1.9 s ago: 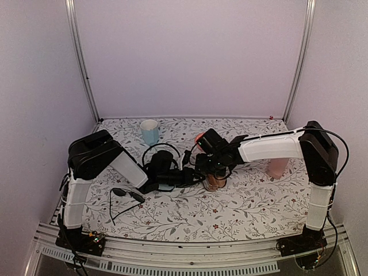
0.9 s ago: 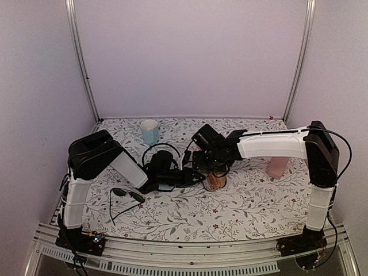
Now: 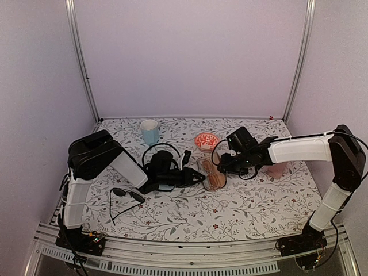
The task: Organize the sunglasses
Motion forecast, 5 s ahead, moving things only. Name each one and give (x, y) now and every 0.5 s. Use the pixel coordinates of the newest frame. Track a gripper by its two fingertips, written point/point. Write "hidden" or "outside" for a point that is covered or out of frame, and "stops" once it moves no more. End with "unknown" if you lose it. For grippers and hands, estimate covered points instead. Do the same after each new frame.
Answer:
brown plaid glasses case: (214, 172) (212, 172) (211, 172) (210, 172) (209, 172) (209, 174) (208, 176) (206, 179) (205, 180) (205, 181) (209, 179)
robot's left gripper: (202, 179)/(205, 178) (202, 179)/(205, 178) (202, 180)/(205, 178) (202, 179)/(205, 178) (202, 179)/(204, 178) (202, 179)/(204, 178) (199, 181)/(202, 180) (196, 184)/(201, 182) stops
robot's right gripper: (218, 168)/(229, 170) (215, 167)/(222, 168) (213, 168)/(218, 168) (211, 168)/(217, 168) (209, 168)/(215, 168) (197, 172)/(204, 172) (193, 175)/(201, 175) (200, 162)/(213, 164) (198, 174)/(215, 176) (198, 177)/(214, 180) (202, 177)/(215, 180)

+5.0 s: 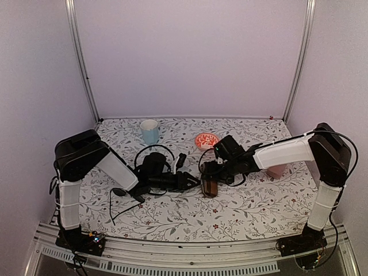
brown plaid glasses case: (209, 179) (224, 177) (224, 178) (223, 178) (224, 177) (226, 175) (226, 173) (222, 168) stops
robot's left gripper: (195, 185)/(200, 183) (195, 177)/(201, 176) (191, 173)/(197, 173) (189, 173)/(196, 173) (178, 163)/(187, 164) (151, 150)/(166, 151) (140, 147)/(156, 147) (140, 151)/(156, 150) (141, 152)/(157, 151) (141, 153)/(157, 152) (141, 154)/(156, 154)
robot's right gripper: (203, 176)/(216, 179) (217, 175)/(231, 176) (217, 174)/(236, 173) (216, 177)/(233, 177) (216, 183)/(235, 181) (224, 184)/(244, 180) (225, 180)/(243, 176) (221, 174)/(238, 168) (215, 160)/(232, 155) (216, 164)/(230, 160) (229, 150)/(248, 150)

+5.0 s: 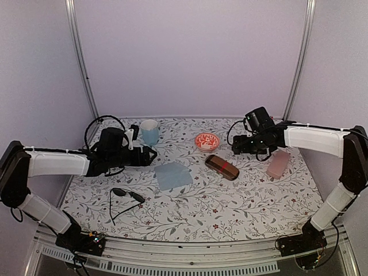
pink glasses case: (278, 164) (279, 165) (279, 165) (255, 159) (232, 154) (208, 148) (207, 161) (207, 175) (208, 189) (207, 194) (205, 195)
robot's left gripper: (141, 155)/(156, 154) (143, 155)/(158, 155) (145, 157)/(160, 156) (143, 158)/(157, 156) (143, 156)/(154, 152) (167, 155)/(171, 158) (174, 156)/(178, 159) (171, 157)/(177, 158) (165, 167)/(178, 169) (164, 171)/(179, 174) (161, 180)/(176, 184)
robot's right gripper: (233, 148)/(252, 149) (270, 156)/(290, 163) (270, 166)/(289, 173) (270, 164)/(282, 169) (245, 153)/(258, 154) (207, 156)/(216, 152) (185, 168)/(194, 163) (187, 170)/(198, 167) (203, 200)/(218, 199) (195, 199)/(217, 200) (185, 213)/(209, 211)

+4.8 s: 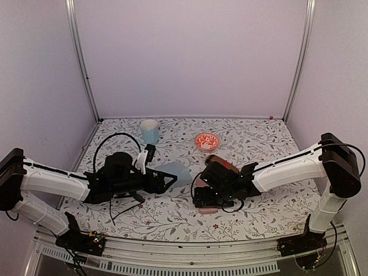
pink glasses case: (206, 194) (204, 197) (204, 197) (203, 196) (202, 197) (197, 190) (192, 178) (192, 175) (191, 175) (191, 178) (197, 183)
robot's left gripper: (162, 174)/(177, 178) (161, 183)/(177, 189) (193, 182)/(211, 196) (198, 189)/(213, 203) (197, 192)/(211, 204) (193, 194)/(205, 204) (188, 177)/(196, 181) (190, 175)/(193, 178) (191, 174)/(193, 177) (187, 177)/(190, 179) (188, 177)/(190, 179)
robot's right gripper: (193, 203)/(216, 203) (187, 215)/(211, 212) (222, 190)/(243, 193) (224, 193)/(244, 195) (220, 197)/(240, 199) (217, 195)/(237, 195) (203, 176)/(216, 173) (194, 172)/(202, 167) (197, 170)/(201, 167) (200, 174)/(204, 174) (207, 182)/(211, 183)

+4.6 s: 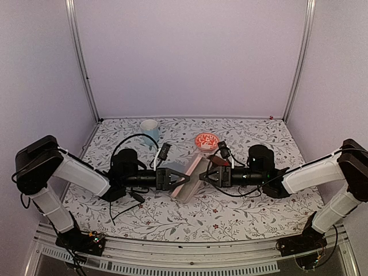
pink glasses case: (191, 178) (199, 184) (206, 190) (213, 197) (217, 199) (221, 194) (219, 189) (221, 191) stops
robot's left gripper: (186, 178)/(190, 179) (188, 178)/(190, 179) (201, 174)/(205, 177) (210, 189)/(213, 192) (216, 192)/(218, 193) (217, 187)/(220, 188) (215, 182)/(219, 185) (214, 181)/(217, 183) (215, 179)/(219, 182) (190, 162)/(199, 168) (169, 173)/(180, 178)
robot's right gripper: (201, 176)/(205, 176) (208, 184)/(212, 185) (218, 181)/(225, 183) (239, 169)/(248, 172) (238, 175)/(249, 178) (238, 175)/(249, 178) (237, 177)/(248, 180) (234, 181)/(244, 184) (234, 179)/(244, 182) (234, 173)/(243, 175) (231, 175)/(240, 176)

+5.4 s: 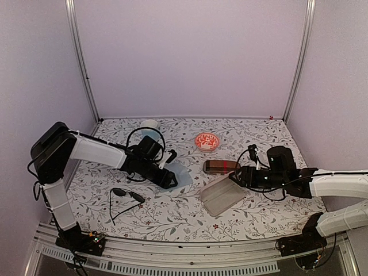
light blue cleaning cloth: (174, 177) (173, 190) (172, 201) (172, 206) stops
robot's left gripper: (166, 180)/(177, 185) (169, 202)/(181, 209) (170, 211)/(180, 218) (168, 185)/(177, 189) (172, 191)/(178, 194) (175, 193)/(178, 194) (178, 195)/(178, 195) (172, 193)/(172, 193) (172, 196)/(176, 199) (175, 196)/(179, 199) (177, 199)/(177, 199)
robot's right gripper: (229, 176)/(239, 177) (228, 177)/(238, 178) (218, 175)/(228, 175) (218, 178)/(229, 178) (217, 180)/(228, 180) stops

